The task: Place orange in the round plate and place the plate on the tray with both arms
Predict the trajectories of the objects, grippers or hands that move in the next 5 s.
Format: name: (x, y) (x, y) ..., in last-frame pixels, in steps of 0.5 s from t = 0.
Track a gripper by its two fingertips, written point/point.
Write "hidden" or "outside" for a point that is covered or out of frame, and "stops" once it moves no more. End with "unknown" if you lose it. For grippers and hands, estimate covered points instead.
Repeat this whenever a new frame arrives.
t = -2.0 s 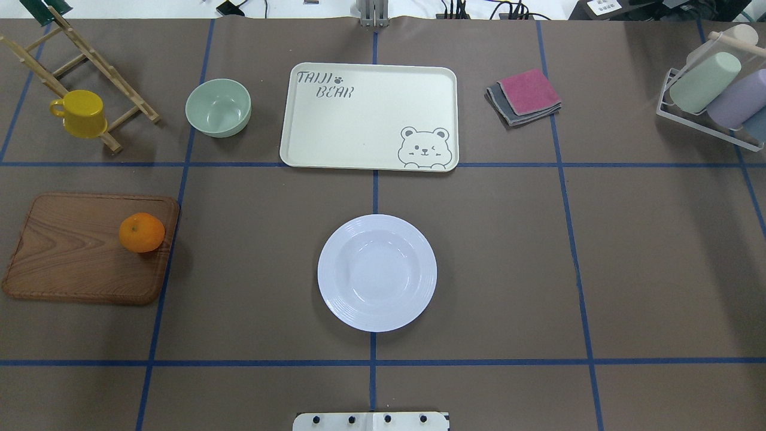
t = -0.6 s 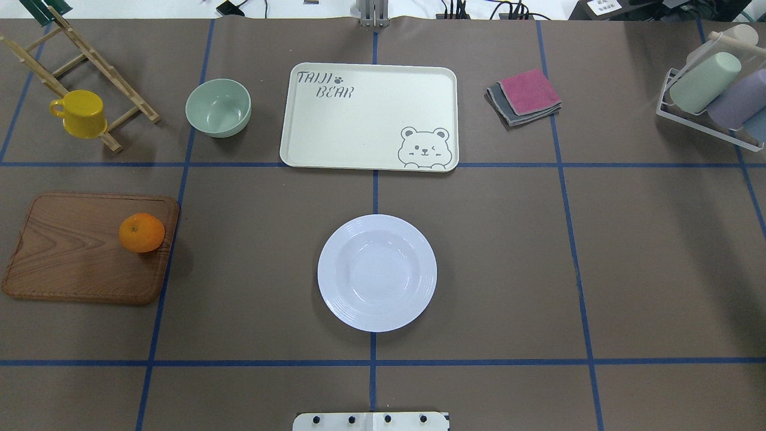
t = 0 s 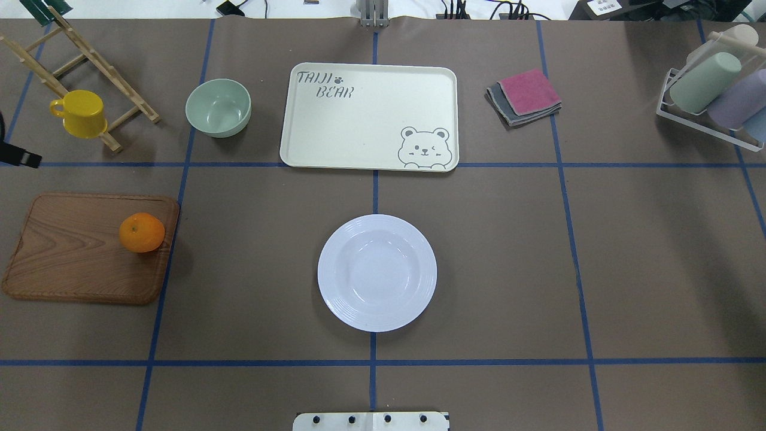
orange: (141, 232) (141, 232) (141, 232) (141, 232) (138, 231) (142, 228) (189, 227) (263, 225) (337, 236) (368, 259) (380, 281)
robot's left gripper: outside/(35, 161) (79, 181)/(119, 195) (107, 208)/(146, 222) (115, 219)/(154, 235) (117, 225)/(156, 240) (120, 225)/(155, 239) (156, 209)/(188, 220) (242, 206)/(280, 211) (317, 236)/(355, 239) (350, 261)/(388, 263) (350, 258)/(397, 262)
robot's right gripper: outside outside outside outside (765, 181)/outside (763, 183)/outside (759, 182)/outside (715, 178)/(756, 169) (640, 172)/(680, 169) (575, 179)/(618, 180) (517, 185)/(561, 188)

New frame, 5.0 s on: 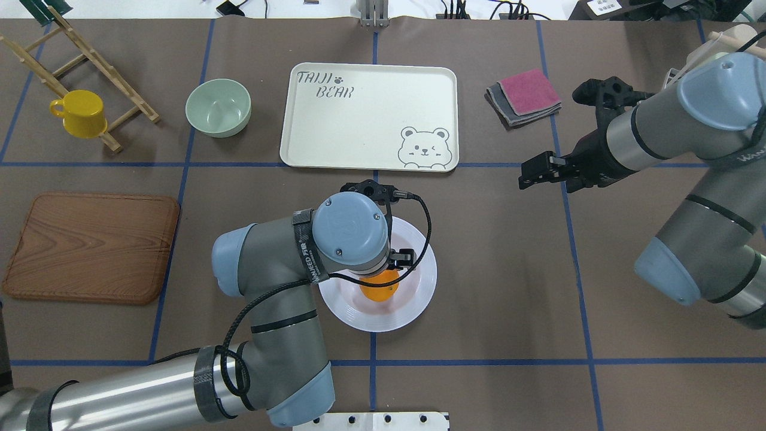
orange: (379, 281) (388, 278) (388, 282) (387, 286) (387, 285) (388, 285) (384, 287) (368, 277) (354, 234) (368, 199) (371, 140)
round white plate: (377, 273) (377, 273) (377, 273) (377, 273) (377, 273) (377, 273) (377, 273) (373, 268) (367, 256) (366, 220) (369, 159)
robot's left gripper: (350, 260)/(397, 264) (277, 200)/(325, 209) (116, 119)/(161, 141) outside outside outside stops
robot's right gripper: (520, 185)/(564, 188) (480, 197)/(525, 203) (424, 223)/(466, 235) (422, 246)/(454, 265) (439, 256)/(461, 279) (431, 270)/(452, 295) (403, 271)/(425, 294) (401, 273)/(410, 282) (402, 266)/(405, 269) (403, 237)/(405, 241) (402, 173)/(403, 176)

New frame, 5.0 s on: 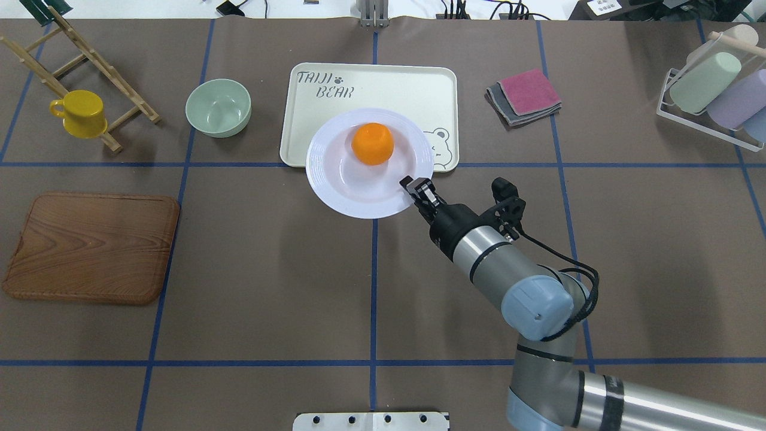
orange: (372, 144) (352, 97) (351, 92) stops
round white plate: (370, 163) (356, 114) (356, 107) stops
robot's right gripper: (403, 178)/(405, 181) (384, 128)/(386, 132) (384, 112)/(387, 118) (392, 113)/(418, 138) (444, 103)/(484, 119) (558, 94)/(604, 97) (698, 122)/(741, 112) outside outside outside outside

